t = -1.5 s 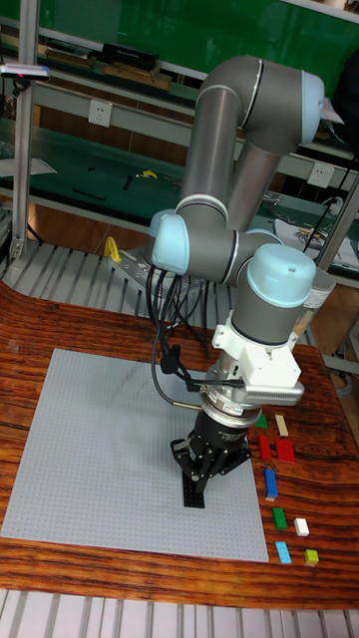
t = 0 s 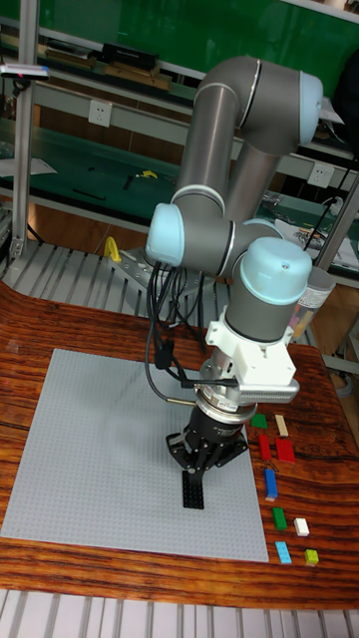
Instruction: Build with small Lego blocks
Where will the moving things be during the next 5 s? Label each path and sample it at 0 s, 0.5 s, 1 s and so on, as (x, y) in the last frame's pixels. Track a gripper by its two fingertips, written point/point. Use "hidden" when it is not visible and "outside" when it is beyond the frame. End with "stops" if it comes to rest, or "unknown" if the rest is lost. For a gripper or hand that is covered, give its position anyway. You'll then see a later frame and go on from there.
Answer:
black two-finger gripper: (192, 484)/(195, 484) (189, 480)/(192, 480) (186, 476)/(189, 476) (188, 475)/(192, 475) (198, 479)/(202, 479) (209, 483)/(213, 484) (226, 487)/(230, 487) (245, 490)/(249, 491) (246, 487)/(250, 488) (247, 485)/(251, 486) (247, 481)/(262, 481)

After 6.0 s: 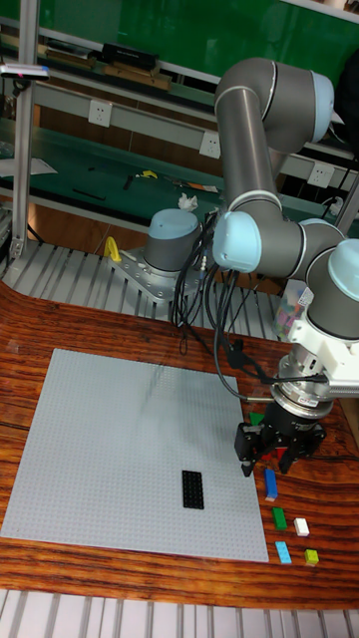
black two-finger gripper: (247, 474)/(283, 471) (245, 474)/(283, 475) (244, 473)/(284, 478) (250, 473)/(288, 478) (255, 472)/(293, 478) (256, 473)/(293, 478) (258, 475)/(293, 478) (259, 476)/(293, 478) (254, 471)/(287, 475) (248, 465)/(280, 471) (252, 469)/(283, 475)

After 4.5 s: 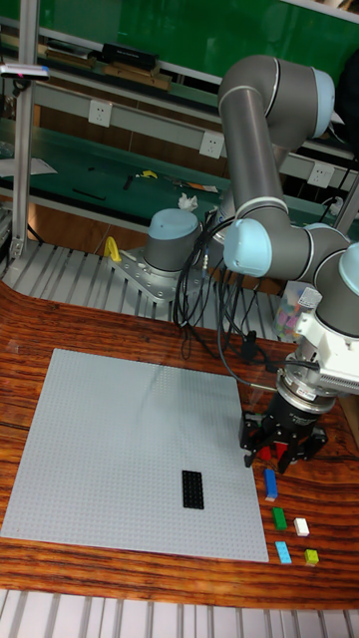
long dark blue Lego brick: (271, 484) (271, 484) (271, 484) (271, 484) (271, 484) (271, 484) (272, 482) (274, 478) (281, 468) (268, 465) (258, 467)
black two-finger gripper: (248, 465)/(280, 471) (252, 469)/(283, 475) (254, 472)/(286, 478) (257, 475)/(288, 481) (259, 479)/(287, 484) (261, 483)/(285, 488) (264, 482)/(281, 486) (268, 480)/(279, 482) (276, 470)/(287, 473) (263, 468)/(275, 470) (252, 470)/(264, 472)

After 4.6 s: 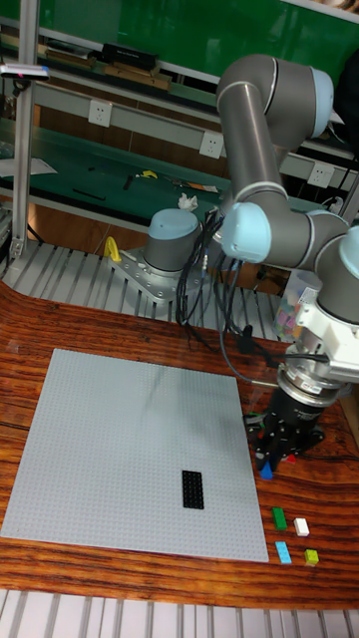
long dark blue Lego brick: (266, 465) (256, 467) (246, 470) (237, 473) (222, 476) (217, 477) (213, 476) (210, 476) (208, 478) (206, 480) (204, 482)
black two-finger gripper: (260, 468)/(272, 470) (250, 471)/(263, 473) (240, 474)/(253, 476) (231, 477)/(243, 479) (216, 480)/(229, 482) (210, 481)/(223, 483) (207, 480)/(220, 482) (204, 480)/(217, 482) (202, 482)/(214, 484) (200, 483)/(213, 486) (198, 486)/(211, 488)

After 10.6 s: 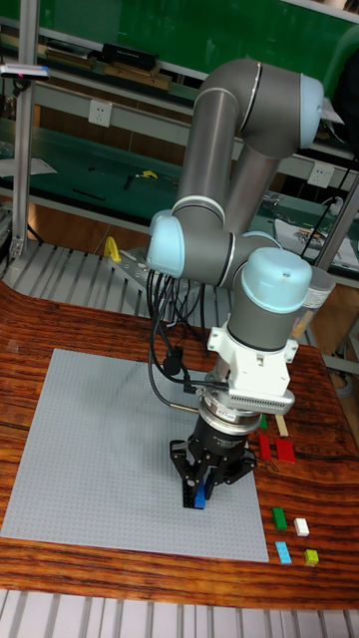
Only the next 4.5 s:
long dark blue Lego brick: (200, 492) (200, 492) (197, 492) (192, 491) (188, 490) stops
black two-finger gripper: (194, 496)/(207, 498) (194, 496)/(207, 498) (193, 493)/(209, 495) (192, 489)/(211, 491) (190, 486)/(213, 487) (197, 486)/(212, 488) (206, 487)/(210, 488) (198, 490)/(202, 491) (189, 494)/(193, 494) (184, 496)/(188, 496)

